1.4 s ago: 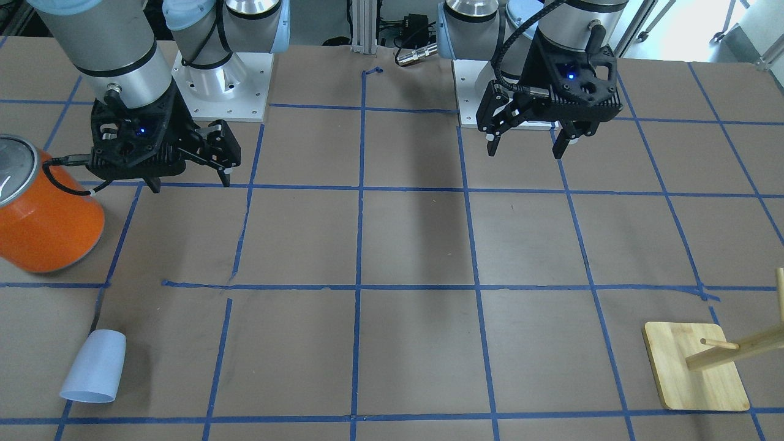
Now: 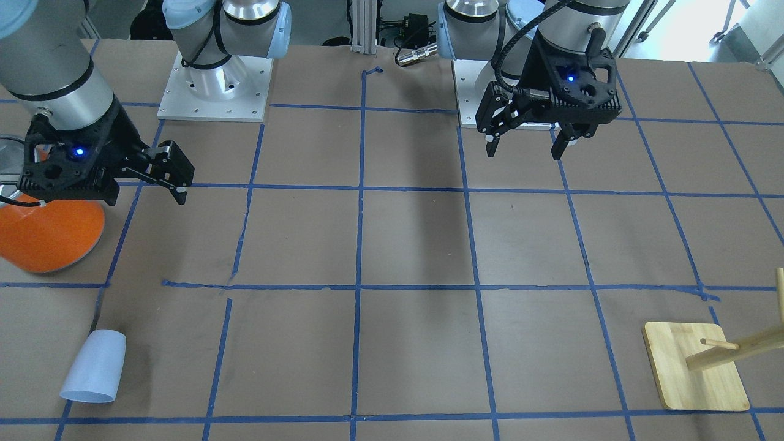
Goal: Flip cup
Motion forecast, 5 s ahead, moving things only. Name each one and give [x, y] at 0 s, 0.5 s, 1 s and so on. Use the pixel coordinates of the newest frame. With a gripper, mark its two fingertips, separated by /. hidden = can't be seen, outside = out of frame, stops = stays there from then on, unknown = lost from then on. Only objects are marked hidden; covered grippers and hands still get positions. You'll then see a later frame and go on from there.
light blue cup: [96, 366] [96, 366] [96, 366] [96, 366] [96, 366] [96, 366] [96, 366] [96, 366] [134, 360] [207, 348] [279, 334]
robot's right gripper: [181, 199]/[118, 200] [175, 204]/[112, 204] [125, 231]/[65, 229] [115, 251]/[55, 249] [109, 325]/[51, 322] [123, 353]/[69, 350] [127, 366]/[75, 363] [123, 370]/[72, 367] [121, 369]/[76, 368] [178, 342]/[129, 352] [309, 309]/[272, 334]

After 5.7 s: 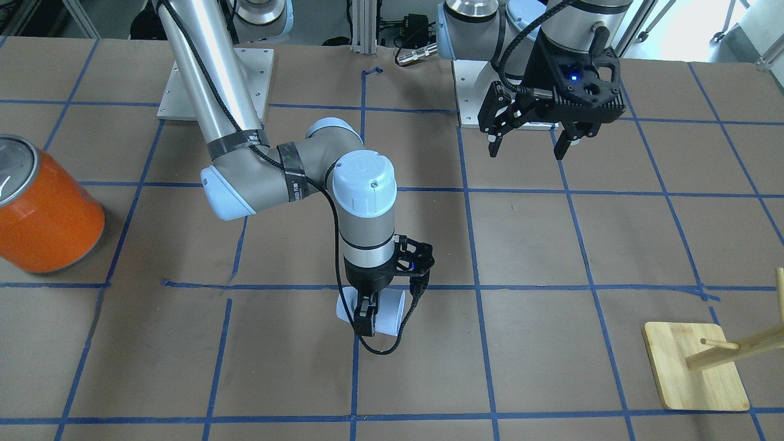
light blue cup: [371, 309] [383, 305] [395, 301] [407, 297] [413, 301] [418, 305] [419, 302] stops
robot's left gripper: [554, 157]/[494, 154] [554, 156]/[494, 154] [554, 156]/[494, 153] [554, 155]/[494, 153] [548, 156]/[489, 152] [548, 150]/[490, 147] [552, 168]/[499, 166] [516, 220]/[470, 214] [482, 265]/[444, 252] [448, 292]/[417, 281] [423, 293]/[401, 286]
robot's right gripper: [376, 296]/[368, 330] [397, 286]/[401, 319] [404, 283]/[409, 315] [406, 284]/[411, 316] [416, 282]/[420, 320] [408, 286]/[407, 327] [309, 294]/[270, 336] [245, 265]/[183, 284] [224, 220]/[160, 216] [225, 212]/[162, 207] [226, 204]/[163, 199]

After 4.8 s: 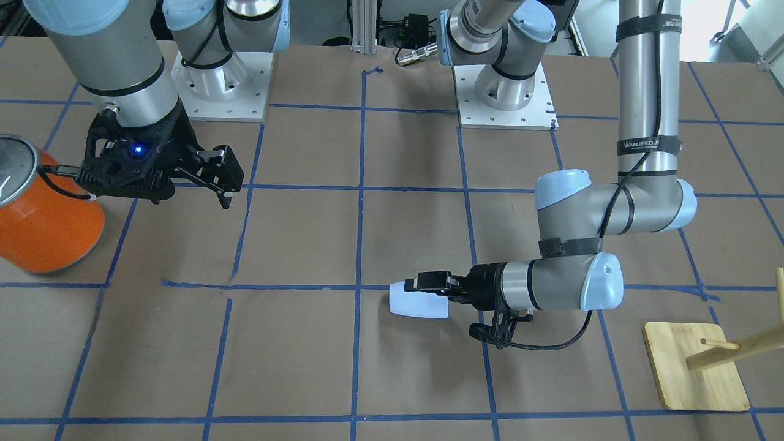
light blue cup: [419, 300] [412, 296] [427, 301] [482, 324] [531, 345] [541, 346] [551, 348] [556, 349] stops
robot's left gripper: [432, 294]/[405, 285] [408, 292]/[402, 291] [409, 291]/[408, 291] [453, 310]/[451, 311] [520, 334]/[518, 334] [546, 343]/[544, 342] [548, 339]/[542, 338] [573, 326]/[521, 314] [568, 242]/[503, 228] [551, 181]/[488, 173] [550, 162]/[488, 155]

